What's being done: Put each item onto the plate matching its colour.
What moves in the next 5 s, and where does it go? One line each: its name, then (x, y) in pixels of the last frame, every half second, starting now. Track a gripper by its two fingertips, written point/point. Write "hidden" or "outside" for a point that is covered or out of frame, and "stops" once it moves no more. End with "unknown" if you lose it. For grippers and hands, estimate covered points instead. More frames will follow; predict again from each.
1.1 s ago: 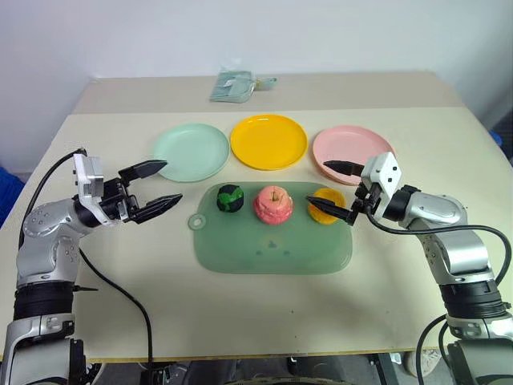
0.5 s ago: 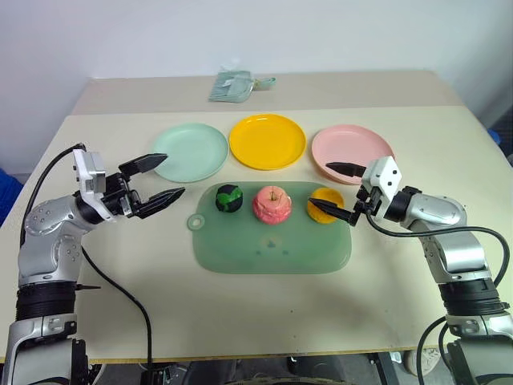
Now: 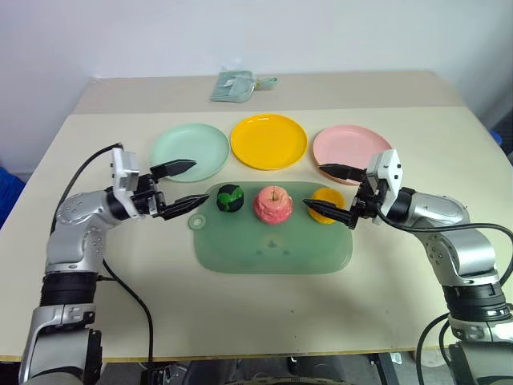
dark mangosteen with green leaves: (230, 198) (230, 198) (222, 184) (210, 162) (208, 159) (206, 156) stops
pink apple: (273, 205) (273, 205) (273, 205) (273, 204) (272, 204) (271, 204) (279, 186) (322, 125) (365, 148) (374, 161) (374, 160)
yellow-orange fruit: (325, 205) (325, 205) (325, 205) (325, 205) (325, 205) (325, 205) hidden (325, 205) (322, 204) (322, 204) (318, 193)
left gripper: (196, 163)/(210, 195) (225, 174)/(232, 202) (230, 173)/(233, 194) (214, 155)/(222, 170) (207, 160)/(215, 186) (200, 166)/(208, 201) (206, 170)/(215, 207) (205, 153)/(217, 186) (202, 157)/(214, 188) (197, 177)/(201, 212) (194, 174)/(203, 208)
right gripper: (318, 167)/(302, 200) (317, 166)/(302, 203) (318, 166)/(302, 203) (312, 164)/(294, 201) (295, 168)/(278, 204) (279, 172)/(262, 206) (283, 171)/(271, 197) (324, 117)/(307, 127) (348, 134)/(330, 145) (331, 167)/(313, 195) (324, 178)/(309, 205)

